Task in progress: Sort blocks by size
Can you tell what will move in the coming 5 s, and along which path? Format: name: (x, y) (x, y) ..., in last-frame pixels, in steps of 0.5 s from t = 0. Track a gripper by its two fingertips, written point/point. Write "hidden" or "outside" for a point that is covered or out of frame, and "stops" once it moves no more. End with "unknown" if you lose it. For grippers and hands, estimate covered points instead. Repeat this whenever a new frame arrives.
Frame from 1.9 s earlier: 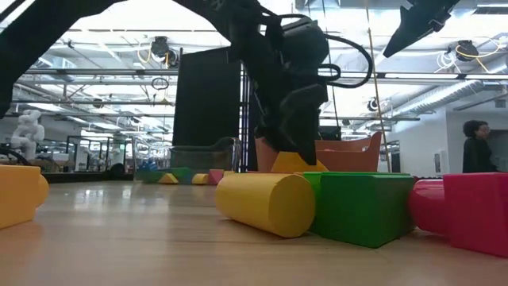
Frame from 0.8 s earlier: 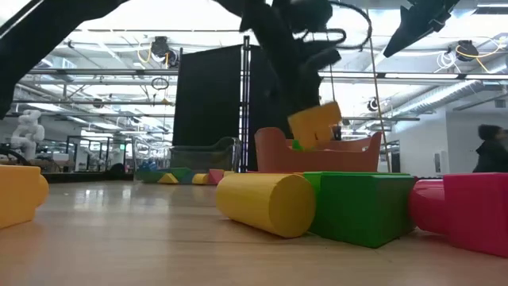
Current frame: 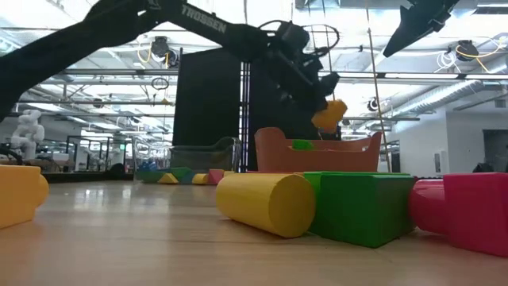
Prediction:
yellow plastic building block: (329, 115) (351, 149) (346, 152) stops
robot's left gripper: (328, 105)/(329, 105) (327, 106)/(337, 103) (273, 89)/(276, 75) (285, 90)/(293, 74) (262, 115)/(277, 108) (262, 151)/(281, 144) (263, 188)/(284, 187) (274, 185)/(287, 186) (280, 141)/(288, 138) (302, 143)/(317, 133) (302, 179)/(320, 177)

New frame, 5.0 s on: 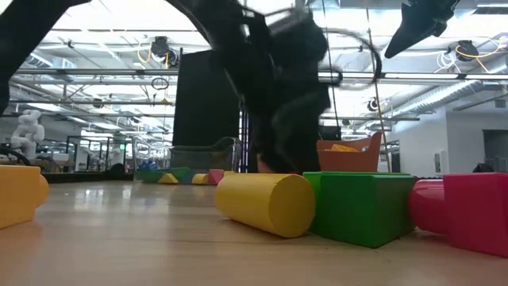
small pink plastic building block: hidden hidden (320, 107) (318, 128) (317, 149) (323, 150) (323, 150) hidden hidden hidden (323, 150)
pink plastic block with round stud: (464, 212) (464, 212) (464, 212) (464, 212) (464, 212) (464, 212) (464, 212) (471, 213) (476, 213) stops
robot's left gripper: (302, 179)/(320, 177) (300, 187)/(313, 184) (307, 91)/(319, 85) (302, 110)/(312, 106) (300, 109)/(318, 106) (296, 103)/(293, 86) (344, 117)/(324, 105) (355, 157)/(332, 155) (349, 183)/(334, 186) (339, 177)/(339, 177) (327, 166)/(329, 165)
robot's right gripper: (386, 57)/(386, 57) (386, 57)/(386, 57) (387, 58)/(387, 58) (385, 57)/(386, 57) (382, 55)/(382, 55) (382, 54)/(382, 54) (383, 55)/(383, 55) (385, 56)/(385, 56) (385, 57)/(385, 57) (386, 57)/(386, 57) (408, 60)/(408, 60)

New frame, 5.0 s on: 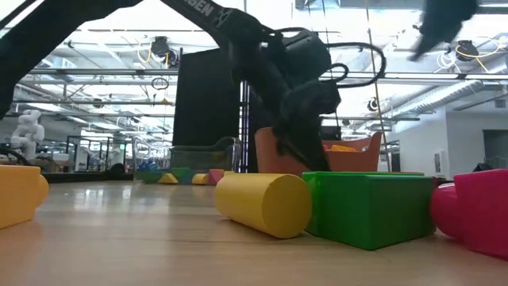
robot's left gripper: (327, 166)/(329, 165) (295, 109)/(296, 107) (243, 42)/(243, 39) (218, 35)/(213, 27) (218, 49)/(211, 39) (219, 61)/(213, 51) (273, 12)/outside outside outside outside outside
robot's right gripper: (408, 60)/(408, 60) (487, 129)/(487, 129) outside/(506, 145) outside (498, 208)/(479, 204) (397, 158)/(394, 160) outside outside outside outside outside

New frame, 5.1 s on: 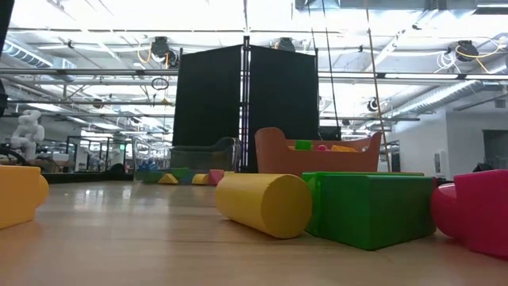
orange-yellow plastic building block: hidden hidden (283, 40) (294, 152) stops
yellow wooden cylinder: (263, 205) (263, 205) (263, 205) (263, 205) (263, 205) (263, 205) (257, 205) (247, 205) (237, 206) (192, 210) (148, 213)
dark green block: (370, 209) (370, 209) (370, 209) (370, 209) (370, 209) (370, 209) (361, 209) (346, 210) (332, 211) stops
red-pink plastic building block: hidden hidden hidden hidden hidden hidden hidden hidden (294, 188) (278, 185) (275, 184)
robot's left gripper: outside outside (291, 50)/(295, 47) (288, 124)/(299, 121) (258, 109)/(255, 84) (228, 96)/(216, 63) (222, 68)/(212, 39) (214, 64)/(207, 40) (209, 67)/(202, 43) (210, 74)/(206, 57) (235, 83)/(230, 64)
robot's right gripper: outside outside outside outside outside (391, 63)/(377, 85) (496, 125)/(451, 156) outside (318, 205)/(316, 204) (253, 113)/(255, 116) (363, 12)/(361, 20)

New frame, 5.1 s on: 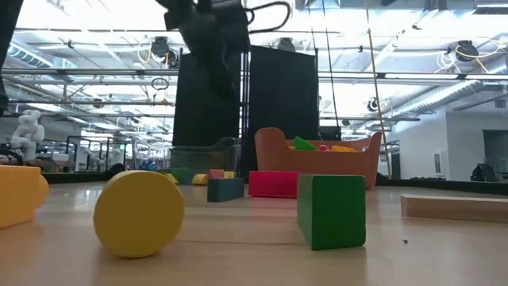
yellow wooden cylinder: (139, 214) (93, 217) (104, 216) (115, 215) (123, 214) (121, 214) (115, 215) (101, 216) (115, 215) (112, 215) (110, 215)
red-pink plastic building block: (275, 184) (275, 184) (277, 184) (278, 184) (279, 180) (283, 160) (286, 143) hidden hidden hidden hidden
green plastic building block: hidden hidden hidden hidden hidden hidden (285, 183) (285, 183) (284, 182) (281, 177) (278, 172)
green plastic building block: (303, 146) (303, 146) (303, 146) (303, 146) (303, 146) (303, 146) (304, 146) (305, 146) (304, 146) (297, 147) (291, 147)
salmon plastic bin: (317, 161) (317, 161) (317, 161) (317, 161) (317, 161) (317, 161) (317, 161) (317, 161) (316, 161) (311, 161) (306, 161)
robot's left gripper: (237, 97)/(231, 79) (278, 115)/(268, 114) (284, 156)/(279, 152) (275, 198)/(272, 200) (281, 179)/(284, 176) (289, 90)/(296, 89) (275, 115)/(284, 114) (295, 92)/(287, 89) (304, 144)/(287, 150) (299, 174)/(281, 183) (280, 178)/(274, 187)
robot's right gripper: (383, 1)/(382, 9) outside outside/(411, 4) (414, 1)/(412, 5) (413, 0)/(412, 5) (413, 0)/(412, 5) outside/(411, 4) stops

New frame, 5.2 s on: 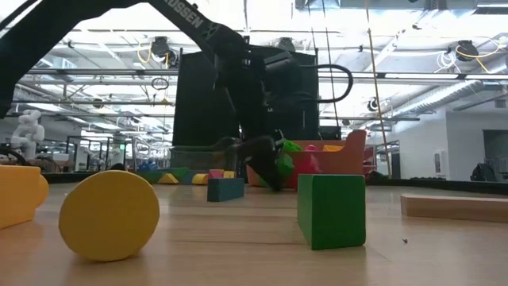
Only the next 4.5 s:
green plastic building block: (276, 170) (276, 170) (307, 110) (312, 131) hidden hidden hidden hidden hidden hidden
robot's left gripper: (278, 179)/(274, 187) (274, 165)/(273, 167) (303, 110)/(305, 110) (304, 111)/(311, 110) (316, 109)/(328, 110) (366, 83)/(369, 67) (350, 137)/(362, 137) (344, 133)/(357, 128) (335, 141)/(323, 142) (333, 153)/(315, 159)

